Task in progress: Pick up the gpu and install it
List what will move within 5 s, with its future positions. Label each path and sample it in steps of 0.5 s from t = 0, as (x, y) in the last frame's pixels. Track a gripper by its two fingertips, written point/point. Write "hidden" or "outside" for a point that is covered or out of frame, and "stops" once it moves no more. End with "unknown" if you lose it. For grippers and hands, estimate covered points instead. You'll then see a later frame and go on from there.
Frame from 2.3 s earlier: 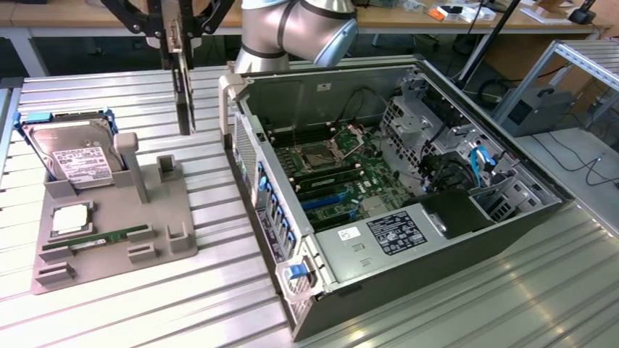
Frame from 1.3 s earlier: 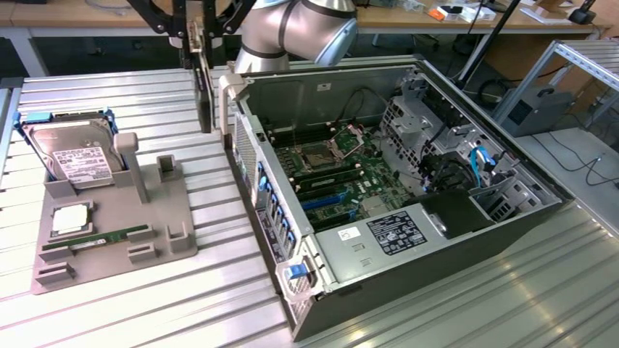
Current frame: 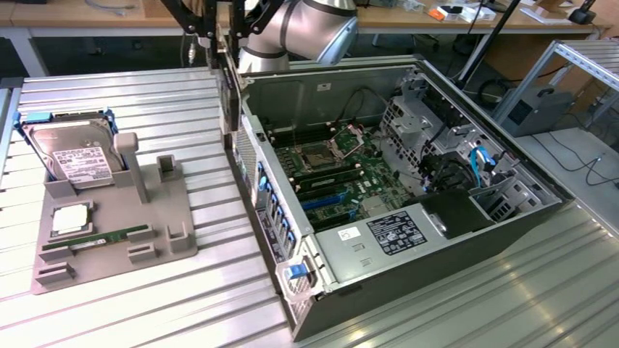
graphics card: (228, 82) (239, 83) (250, 84) (258, 86) (265, 90) (277, 91) (288, 93) (300, 94) (311, 95) (321, 95) (331, 94)
gripper: (234, 63)/(220, 64) (246, 63)/(232, 63) (256, 63)/(242, 63) (263, 66)/(249, 66) (270, 69)/(257, 69) (279, 73)/(266, 73) (289, 76)/(277, 76) (302, 77)/(290, 78) (313, 78)/(301, 78) (325, 77)/(313, 78) (338, 77)/(327, 78)

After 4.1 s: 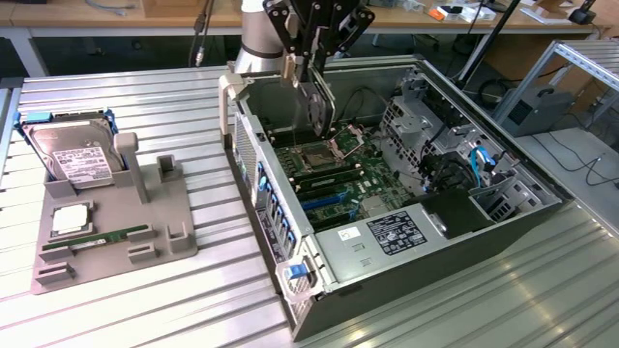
graphics card: (313, 96) (323, 95) (333, 94) (345, 93) (353, 92) (359, 91) (365, 91) (374, 90) (385, 90) (390, 91) (390, 95)
gripper: (316, 78)/(304, 78) (327, 77)/(316, 78) (340, 77)/(329, 78) (348, 77)/(337, 77) (356, 77)/(346, 77) (360, 76)/(350, 77) (369, 76)/(358, 77) (376, 76)/(366, 77) (387, 76)/(378, 76) (392, 78)/(382, 79) (391, 82)/(382, 82)

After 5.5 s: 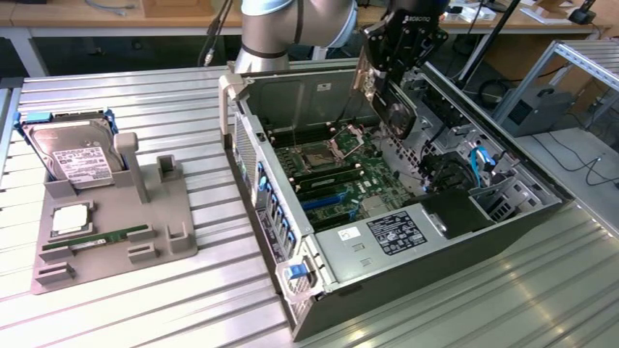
gripper: (390, 88)/(381, 89) (389, 90)/(381, 92) (388, 92)/(380, 94) (387, 96)/(379, 98) (386, 101)/(377, 102) stops

